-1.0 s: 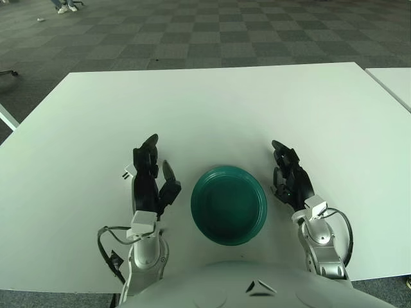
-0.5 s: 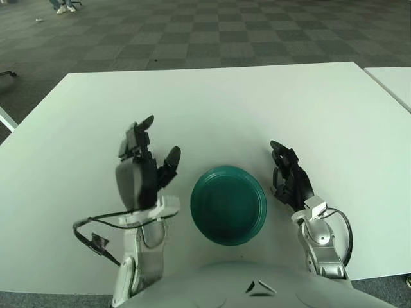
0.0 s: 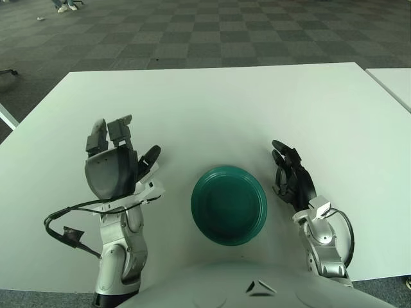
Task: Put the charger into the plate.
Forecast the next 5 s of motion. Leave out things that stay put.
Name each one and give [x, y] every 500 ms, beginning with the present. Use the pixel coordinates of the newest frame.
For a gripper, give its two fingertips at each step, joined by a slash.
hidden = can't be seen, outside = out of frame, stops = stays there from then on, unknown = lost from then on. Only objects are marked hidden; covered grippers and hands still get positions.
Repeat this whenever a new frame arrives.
white charger: [141, 167] [141, 167] [141, 167] [141, 167] [141, 167] [141, 167] [141, 167] [140, 166] [135, 163] [140, 161] [152, 160]
left gripper: [159, 146]/[130, 116] [162, 155]/[137, 127] [163, 161]/[139, 133] [162, 164]/[139, 137] [162, 166]/[141, 139] [161, 167]/[141, 143] [161, 166]/[142, 146] [161, 164]/[144, 147] [158, 161]/[145, 146] [164, 163]/[156, 145] [175, 167]/[172, 145]

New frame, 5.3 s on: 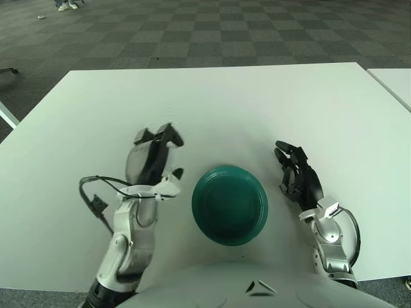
white charger: [159, 159] [202, 166] hidden hidden hidden hidden [222, 195] stops
left gripper: [182, 169]/[182, 144] [216, 180]/[225, 158] [234, 183]/[248, 169] [243, 187]/[261, 180] [239, 194]/[259, 188] [238, 192]/[257, 187] [235, 177]/[245, 169] [214, 148]/[214, 127] [187, 136]/[181, 120] [171, 157]/[166, 138] [169, 180]/[163, 150]
right gripper: [288, 167]/[277, 142] [288, 168]/[276, 142] [290, 170]/[276, 144] [287, 173]/[275, 147] [280, 174]/[273, 149] [279, 175]/[271, 149] [280, 176]/[272, 148] [282, 172]/[275, 144] stops

